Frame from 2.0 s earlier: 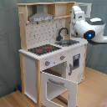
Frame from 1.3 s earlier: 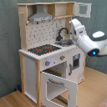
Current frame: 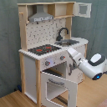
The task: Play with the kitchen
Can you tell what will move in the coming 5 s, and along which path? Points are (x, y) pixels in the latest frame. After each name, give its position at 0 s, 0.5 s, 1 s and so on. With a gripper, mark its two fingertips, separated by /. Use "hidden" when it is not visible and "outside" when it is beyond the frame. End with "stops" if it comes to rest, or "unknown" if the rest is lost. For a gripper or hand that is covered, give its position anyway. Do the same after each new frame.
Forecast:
gripper: (66, 49)/(69, 55) (63, 55)/(67, 60) (61, 58)/(65, 64) (62, 57)/(66, 62) (64, 55)/(68, 60) (65, 51)/(68, 56) (65, 51)/(69, 56) (65, 52)/(69, 56) (66, 53)/(69, 57) (66, 53)/(69, 57) (66, 54)/(68, 58)

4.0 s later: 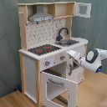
gripper: (66, 53)/(69, 57) (66, 53)/(69, 57) (66, 54)/(68, 58) (66, 54)/(67, 59) (66, 53)/(67, 59) (65, 53)/(66, 60) (62, 55)/(64, 62) (61, 56)/(62, 62) (61, 59)/(61, 59) stops

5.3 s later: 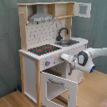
gripper: (61, 59)/(61, 59) (61, 59)/(61, 59) (61, 59)/(61, 59) (61, 59)/(61, 59) (61, 59)/(61, 59) (60, 59)/(63, 58) (59, 57)/(64, 55) (60, 53)/(65, 51) (61, 45)/(66, 44) (64, 34)/(68, 35) (69, 26)/(73, 27)

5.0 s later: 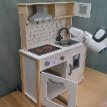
gripper: (69, 26)/(73, 27) (73, 20)/(77, 22) (76, 16)/(80, 19) (79, 13)/(83, 16) (82, 10)/(86, 14) (85, 7)/(89, 13) (91, 4)/(94, 11) (98, 1)/(100, 10) outside/(105, 9) outside outside

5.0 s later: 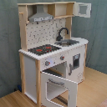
gripper: outside outside outside outside outside outside outside outside outside (105, 4)/(105, 4) (104, 9)/(104, 9)

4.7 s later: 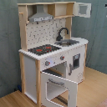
white toy microwave door: (83, 10) (83, 10) (83, 10) (82, 10) (80, 10) (77, 10) (74, 10) (71, 10) (68, 10) (66, 10) (65, 10)
gripper: (105, 5)/(105, 5) (102, 10)/(102, 10) (96, 12)/(96, 12) (90, 12)/(90, 12) (85, 12)/(85, 12) (80, 11)/(80, 11) (75, 10)/(75, 10) (71, 10)/(71, 10) (67, 10)/(67, 10) (63, 10)/(63, 10) (62, 10)/(62, 10)

